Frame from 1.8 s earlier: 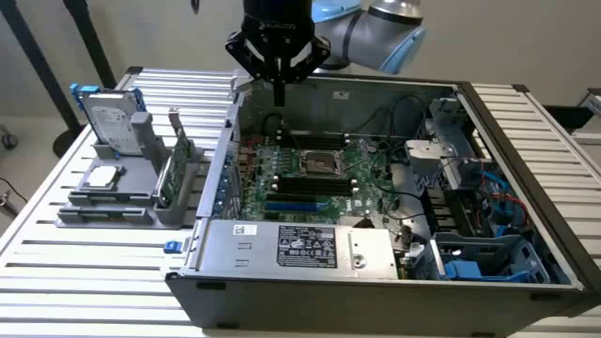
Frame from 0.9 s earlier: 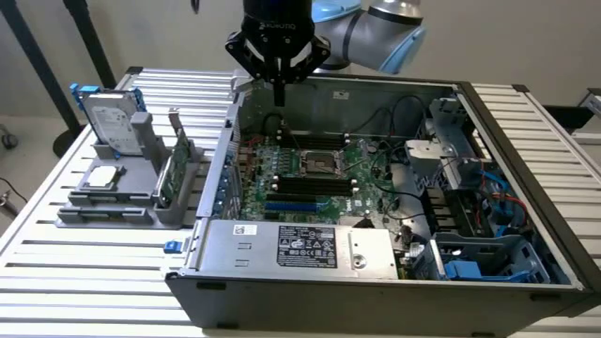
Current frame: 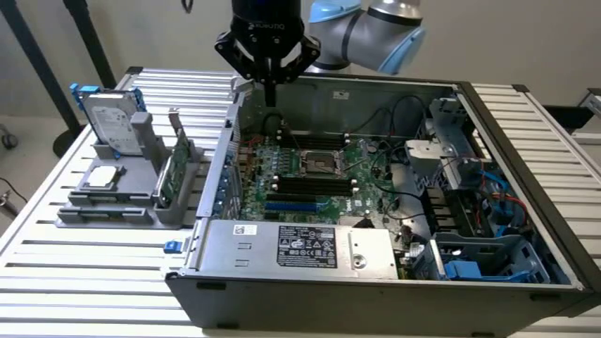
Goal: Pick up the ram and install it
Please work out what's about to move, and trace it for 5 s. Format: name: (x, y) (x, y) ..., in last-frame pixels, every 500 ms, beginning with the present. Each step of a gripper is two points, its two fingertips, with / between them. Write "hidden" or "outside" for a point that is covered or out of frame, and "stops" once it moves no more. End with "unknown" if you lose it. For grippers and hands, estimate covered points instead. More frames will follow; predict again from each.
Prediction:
gripper: (273, 103)/(272, 103) (256, 104)/(256, 104) (240, 106)/(240, 106) (223, 109)/(223, 109) (207, 111)/(206, 111) (191, 113)/(190, 113) (175, 116)/(174, 116) (159, 119)/(159, 119) (144, 122)/(143, 122) (128, 125)/(128, 125) (113, 128)/(113, 128)

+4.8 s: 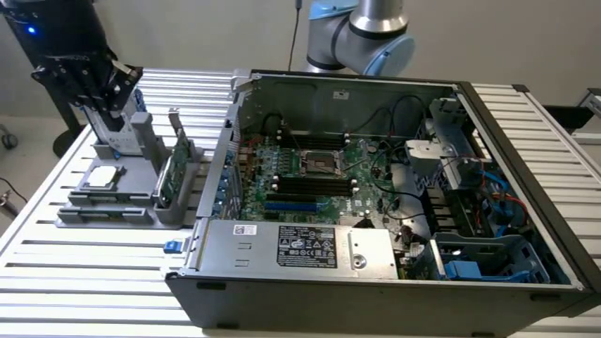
gripper: (119, 127)/(119, 127) (104, 130)/(104, 130) (89, 133)/(89, 133) (81, 136)/(80, 135) (76, 138)/(76, 138) stops

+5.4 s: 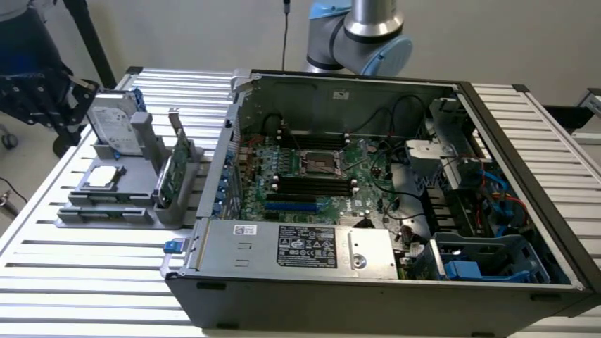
gripper: (76, 142)/(75, 142) (76, 143)/(76, 143) (77, 145)/(76, 145) (77, 147)/(77, 147) (78, 149)/(78, 149) (79, 151)/(79, 151) (80, 153)/(80, 153) (81, 155)/(81, 155) (82, 157)/(82, 157) stops

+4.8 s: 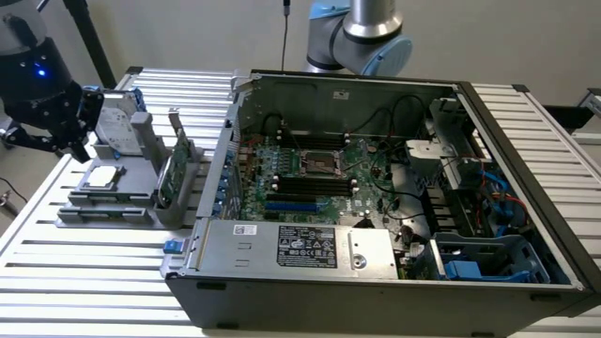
gripper: (83, 160)/(83, 160) (84, 161)/(84, 162) (85, 163)/(85, 163) (86, 165)/(86, 165) (87, 166)/(87, 167) (88, 168)/(88, 168) (88, 171)/(88, 171) (85, 178)/(85, 179) (85, 185)/(84, 187) (90, 184)/(82, 197) (92, 187)/(82, 204)

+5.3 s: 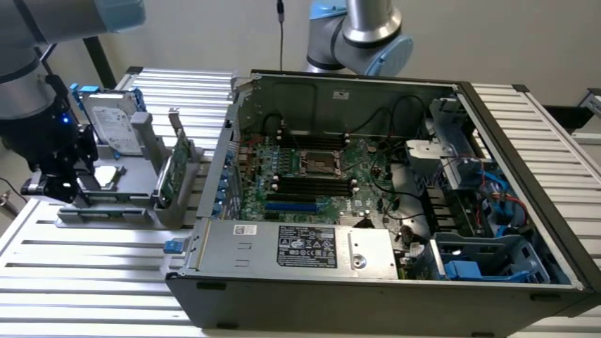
gripper: (93, 190)/(84, 206) (95, 194)/(86, 211) (97, 198)/(89, 214) (100, 201)/(91, 217) (101, 203)/(94, 219) stops

